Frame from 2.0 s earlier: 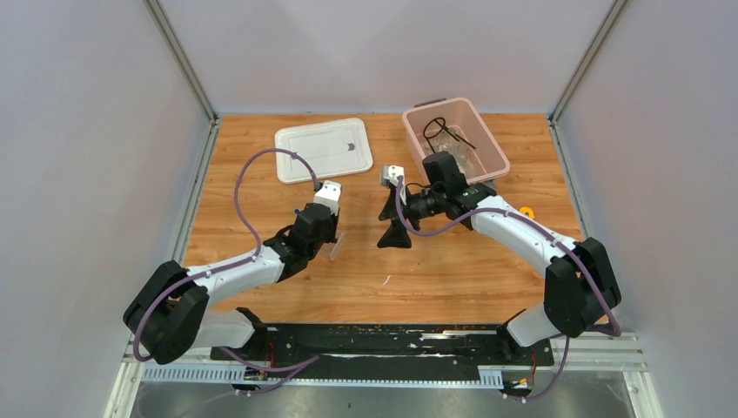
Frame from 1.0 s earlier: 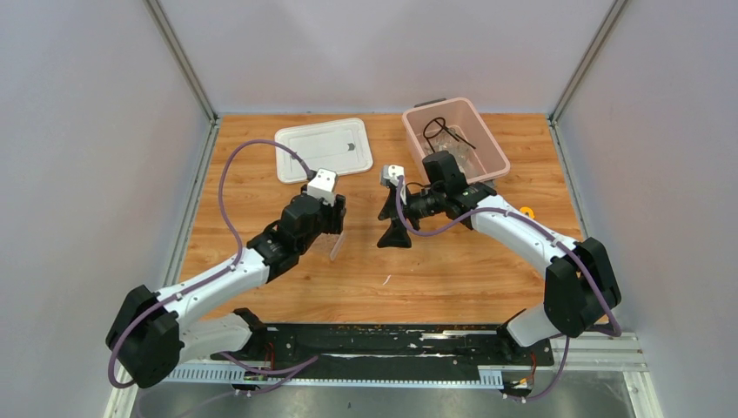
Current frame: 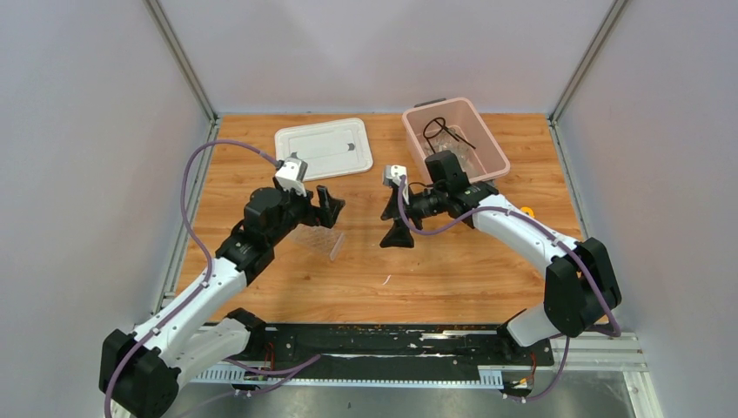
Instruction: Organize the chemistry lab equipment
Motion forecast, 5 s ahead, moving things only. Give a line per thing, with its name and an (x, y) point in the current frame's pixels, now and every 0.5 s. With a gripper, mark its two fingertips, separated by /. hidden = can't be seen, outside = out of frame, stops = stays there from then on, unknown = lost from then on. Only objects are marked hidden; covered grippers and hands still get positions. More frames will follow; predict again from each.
robot's left gripper: (314, 193)/(343, 201) (317, 193)/(344, 201) (305, 188)/(332, 194) (288, 178)/(315, 179) (270, 181)/(302, 187) (269, 188)/(301, 195) (268, 189)/(300, 196) (268, 189)/(300, 196) (284, 180)/(312, 181) (269, 159)/(292, 148) (272, 167)/(281, 164)
robot's right gripper: (380, 244)/(380, 219) (383, 242)/(383, 217) (392, 231)/(394, 205) (425, 202)/(434, 174) (457, 180)/(475, 157) (464, 180)/(489, 161) (469, 178)/(498, 161) (470, 178)/(501, 160) (443, 211)/(461, 184) (436, 226)/(450, 195) (436, 228)/(449, 198)

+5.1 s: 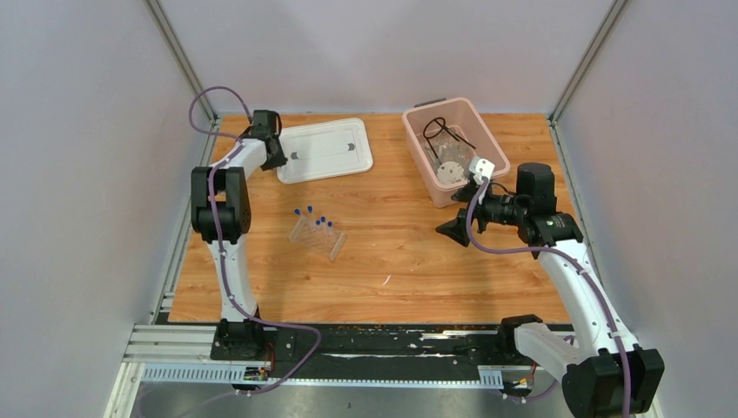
white plastic lid: (324, 149) (326, 150) (327, 147) (331, 169) (359, 198) (367, 199) stops
robot's left gripper: (273, 167)/(280, 165) (280, 165)/(280, 165) (280, 152)/(280, 152) (284, 154)/(284, 154) (324, 167)/(324, 167) (338, 176)/(338, 176) (282, 177)/(315, 185) (263, 190)/(299, 199) (263, 190)/(299, 199) (265, 190)/(301, 200) (291, 194)/(321, 201)
robot's right gripper: (436, 228)/(449, 198) (436, 228)/(449, 198) (436, 233)/(447, 201) (420, 229)/(424, 190) (382, 238)/(386, 201) (380, 244)/(385, 211) (375, 236)/(372, 217) (375, 234)/(374, 226) (373, 231)/(373, 229) (373, 228)/(373, 227) (371, 212)/(372, 211)

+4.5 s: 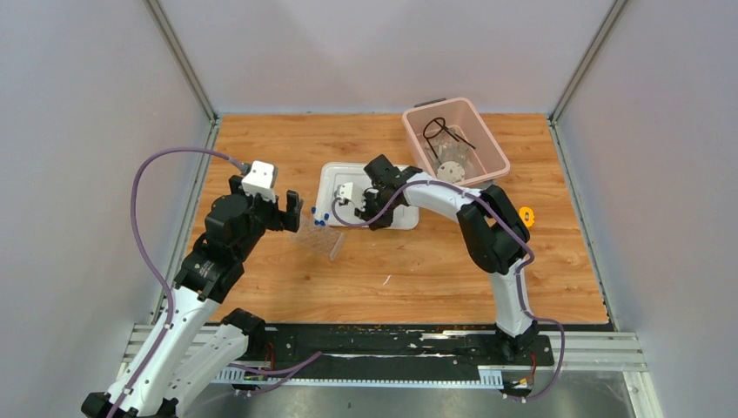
white plastic lid: (368, 196) (369, 196) (371, 195) (376, 196) (375, 195) (369, 186) (365, 165) (385, 162) (389, 161) (389, 163) (403, 161)
robot's left gripper: (266, 190)/(301, 200) (292, 195)/(322, 201) (332, 215)/(347, 202) (343, 205)/(354, 188) (351, 198)/(354, 192) (348, 192)/(351, 188) (337, 173)/(342, 174) (348, 165)/(352, 170) (364, 169)/(367, 175) (375, 178)/(376, 183) (392, 177)/(393, 181)
robot's right gripper: (373, 228)/(373, 227) (371, 211)/(372, 211) (372, 211)/(373, 210) (372, 210)/(372, 210) (371, 212)/(371, 211) (372, 221)/(372, 214) (406, 207)/(405, 178) (456, 181)/(460, 151) (464, 168)/(469, 157) (459, 160)/(460, 171) (441, 169)/(442, 180)

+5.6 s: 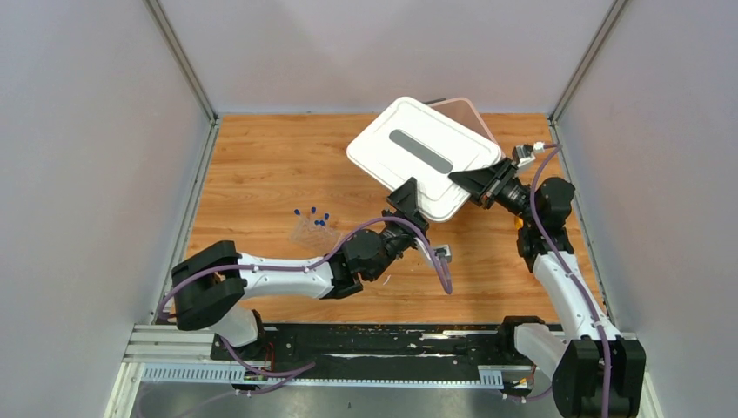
white plastic lid: (423, 157) (462, 136) (469, 129) (460, 123) (457, 123) (456, 128) (458, 132) (458, 135) stops
robot's left gripper: (416, 180)/(418, 194) (394, 192)/(420, 223) (374, 190)/(400, 201) (363, 194)/(388, 201) (363, 193)/(387, 199) (363, 192)/(387, 198) (363, 192)/(386, 197) (363, 192)/(387, 197) (364, 193)/(388, 198) (389, 179)/(413, 179) (405, 166)/(428, 160)
robot's right gripper: (450, 174)/(450, 175) (487, 160)/(487, 161) (480, 146)/(480, 148) (469, 138)/(469, 140) (466, 139)/(466, 142) (464, 143)/(464, 146) (468, 144)/(469, 152) (469, 152)/(472, 165) (473, 171)/(480, 184) (484, 160)/(504, 161) (486, 143)/(503, 150)

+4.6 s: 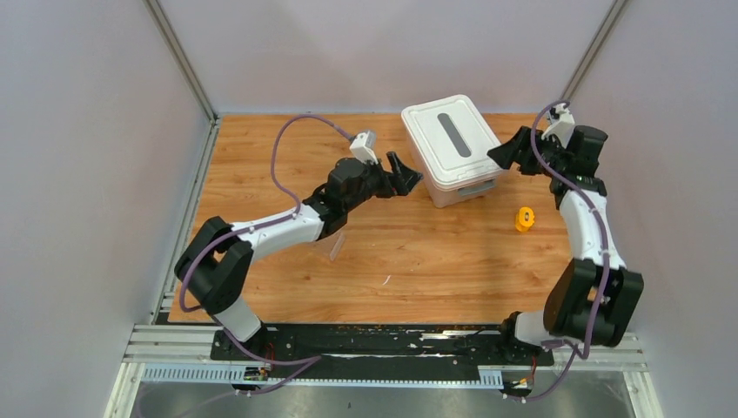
white plastic lid: (455, 140) (455, 140) (456, 142) (450, 154) (442, 165) (439, 169) (439, 169) (439, 169) (439, 169) (442, 169) (449, 171)
pink plastic bin: (455, 151) (455, 151) (456, 154) (450, 165) (442, 175) (438, 179) (438, 179) (438, 179) (438, 179) (441, 179) (448, 181)
robot's left gripper: (397, 175)/(420, 174) (410, 160)/(432, 154) (423, 164)/(437, 158) (419, 173)/(428, 169) (403, 189)/(412, 186) (402, 198)/(415, 198) (388, 186)/(409, 190) (379, 210)/(397, 214) (394, 224)/(410, 226) (410, 216)/(423, 217) (408, 212)/(415, 211)
robot's right gripper: (489, 152)/(510, 155) (485, 145)/(501, 151) (486, 152)/(496, 157) (483, 172)/(491, 175) (467, 187)/(477, 187) (473, 199)/(490, 193) (479, 179)/(499, 165) (469, 129)/(484, 129) (454, 132)/(465, 135) (458, 129)/(463, 132) (483, 142)/(489, 145)

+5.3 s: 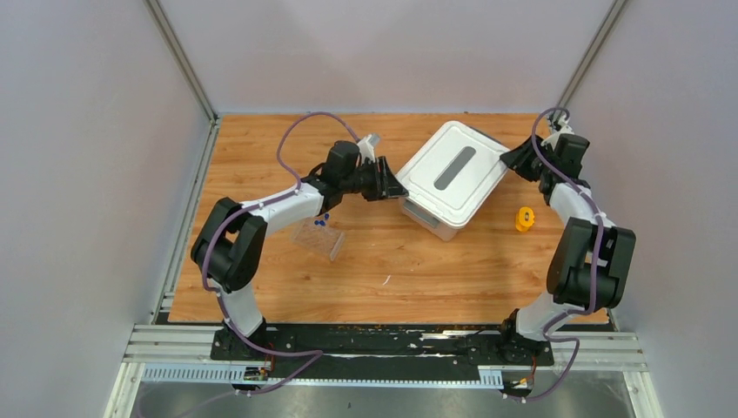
white plastic lid: (454, 172) (450, 169) (444, 165) (440, 171) (437, 176) (429, 193) stops
pink plastic bin: (453, 181) (448, 179) (443, 176) (439, 180) (436, 186) (429, 201) stops
robot's left gripper: (398, 194)/(407, 192) (374, 160)/(388, 157) (337, 166)/(362, 167) (342, 196)/(361, 195) (348, 203)/(364, 201) (352, 210)/(372, 206) (362, 221)/(382, 214) (373, 217)/(388, 208) (375, 214)/(389, 205) (370, 211)/(385, 203) (369, 210)/(384, 203)
robot's right gripper: (498, 158)/(505, 163) (484, 183)/(498, 188) (493, 158)/(510, 153) (488, 148)/(500, 149) (483, 161)/(490, 162) (473, 184)/(482, 184) (477, 177)/(491, 173) (473, 182)/(486, 179) stops

